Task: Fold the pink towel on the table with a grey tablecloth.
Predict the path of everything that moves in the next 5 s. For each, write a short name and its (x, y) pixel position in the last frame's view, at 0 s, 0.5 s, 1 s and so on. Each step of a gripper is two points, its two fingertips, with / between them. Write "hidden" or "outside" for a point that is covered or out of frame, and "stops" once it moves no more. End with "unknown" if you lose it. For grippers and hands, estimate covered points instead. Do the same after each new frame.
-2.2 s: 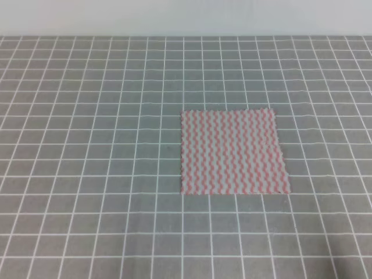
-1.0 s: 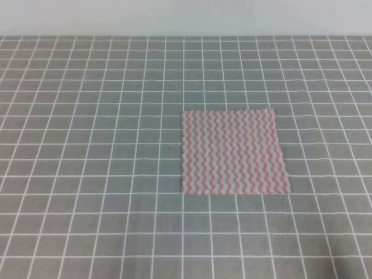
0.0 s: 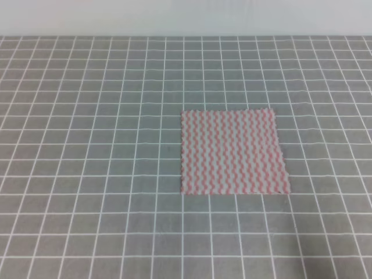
pink zigzag towel: (233, 152) (233, 152) (233, 152) (233, 152) (233, 152) (233, 152) (233, 152) (233, 152) (232, 152) (229, 149) (226, 144)
left gripper: outside outside outside (68, 152)/(67, 137) (167, 155)/(163, 145) (203, 143)/(196, 134) (203, 143)/(196, 134) (203, 141)/(197, 132) (201, 144)/(196, 135) (185, 169)/(189, 161) (187, 186)/(199, 179)
right gripper: outside outside outside (362, 159)/(367, 174) (319, 164)/(331, 177) (285, 155)/(305, 169) (273, 163)/(283, 184) (269, 165)/(282, 186) (265, 162)/(280, 184) (259, 132)/(275, 154) (256, 114)/(271, 136)

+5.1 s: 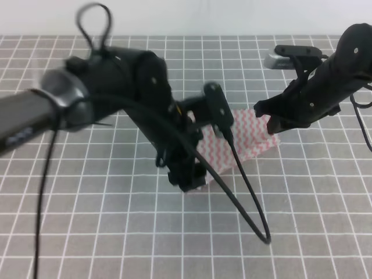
pink zigzag towel: (226, 143) (226, 142) (226, 140) (226, 139) (226, 138) (227, 135) (230, 134) (230, 132) (230, 130) (230, 128) (230, 126)
left gripper: (187, 190)/(202, 184) (189, 199)/(202, 192) (197, 197)/(208, 190) (200, 198)/(211, 187) (197, 193)/(206, 185) (190, 179)/(197, 177) (197, 170)/(203, 167) (203, 159)/(209, 155) (205, 152)/(211, 147) (207, 146)/(212, 141) (210, 140)/(215, 135)
right gripper: (256, 109)/(270, 131) (255, 106)/(269, 128) (254, 101)/(266, 123) (254, 101)/(267, 122) (255, 100)/(268, 119) (258, 102)/(273, 119) (256, 110)/(272, 126) (255, 106)/(271, 119) (254, 104)/(270, 115) (253, 102)/(269, 113) (254, 101)/(270, 111)

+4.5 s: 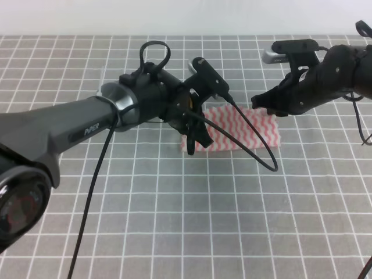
left gripper: (206, 146)/(212, 141) (210, 140)/(214, 135) (211, 136)/(216, 130) (208, 137)/(212, 131) (205, 136)/(209, 131) (206, 139)/(211, 134) (199, 132)/(203, 126) (199, 112)/(201, 106) (208, 102)/(209, 95) (209, 135)/(210, 128) (209, 135)/(210, 128)
right gripper: (253, 102)/(269, 113) (254, 101)/(270, 111) (256, 100)/(272, 110) (260, 100)/(276, 110) (258, 102)/(275, 112) (256, 101)/(272, 112) (256, 98)/(270, 108) (260, 98)/(271, 112) (263, 102)/(272, 120) (259, 106)/(268, 126) (257, 109)/(264, 130)

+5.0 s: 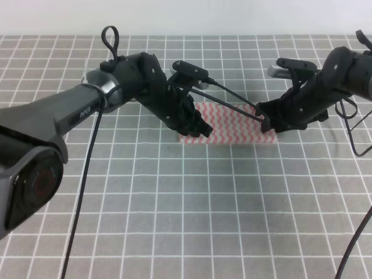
pink zigzag towel: (227, 123) (224, 123) (221, 123) (214, 122) (207, 122) (204, 123) (202, 124) stops
left gripper: (209, 135)/(210, 128) (209, 136)/(210, 129) (206, 130)/(208, 123) (195, 99)/(197, 91) (183, 69)/(185, 60) (183, 69)/(185, 61) (183, 70)/(185, 61) (183, 70)/(185, 62) (181, 74)/(184, 65) (180, 73)/(182, 64) (166, 48)/(169, 38)
right gripper: (257, 109)/(264, 130) (252, 102)/(260, 124) (245, 96)/(253, 118) (226, 91)/(232, 112) (207, 86)/(210, 105) (194, 95)/(197, 114) (184, 102)/(187, 120) (179, 106)/(182, 124) (185, 108)/(184, 126) (188, 109)/(188, 127) (207, 65)/(204, 82)

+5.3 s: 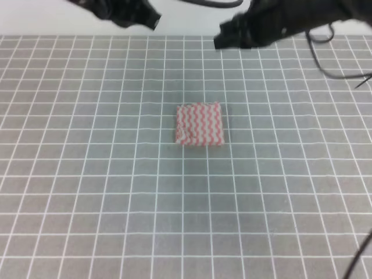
left gripper: (154, 28)/(158, 16) (43, 117)/(47, 66) outside outside outside outside outside outside outside outside outside
right gripper: (221, 28)/(216, 45) (244, 4)/(259, 14) (262, 15)/(274, 54) (277, 31)/(283, 102) (272, 41)/(279, 111) (266, 52)/(275, 120) (284, 79)/(288, 147) (306, 109)/(304, 178) (321, 131)/(316, 201) outside outside

